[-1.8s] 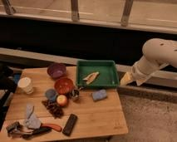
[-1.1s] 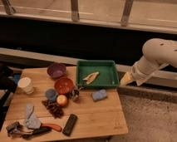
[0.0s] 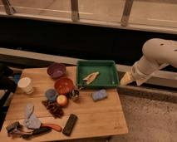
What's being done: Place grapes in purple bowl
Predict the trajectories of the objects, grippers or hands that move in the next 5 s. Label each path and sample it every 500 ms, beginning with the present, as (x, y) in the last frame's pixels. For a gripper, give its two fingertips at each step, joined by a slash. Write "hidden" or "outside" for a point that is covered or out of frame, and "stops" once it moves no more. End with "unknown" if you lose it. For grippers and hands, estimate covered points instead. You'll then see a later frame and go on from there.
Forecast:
robot's right gripper: (123, 83)/(140, 83) (118, 84)/(135, 81) (95, 87)/(110, 80) (72, 98)/(86, 86) (66, 101)/(80, 88) (58, 102)/(72, 89) (48, 103)/(61, 91) (48, 104)/(61, 92) (51, 112)/(64, 100) (46, 115)/(58, 104) (49, 118)/(62, 108)

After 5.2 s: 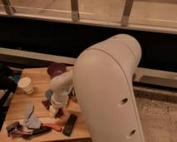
bunch of dark red grapes: (53, 109) (53, 109) (50, 110) (47, 111) (45, 111) (46, 110) (48, 108) (55, 94) (63, 76) (64, 67) (61, 66)
robot's right gripper: (52, 117)/(64, 107) (52, 115)/(65, 106) (48, 116)/(61, 106) (49, 116)/(56, 111) (50, 115)/(52, 113) (51, 110)/(53, 108) (53, 105)/(55, 104) (57, 90)/(59, 89) (61, 67)/(64, 65) (60, 53)/(63, 52) (60, 54)/(62, 52)

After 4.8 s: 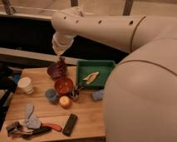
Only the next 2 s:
bunch of dark red grapes: (62, 67) (59, 65) (47, 62) (48, 61) (49, 61)
robot's right gripper: (60, 54)/(62, 52) (57, 52)/(59, 50) (45, 48)/(47, 47) (45, 50)/(47, 49) (42, 49)/(52, 46)

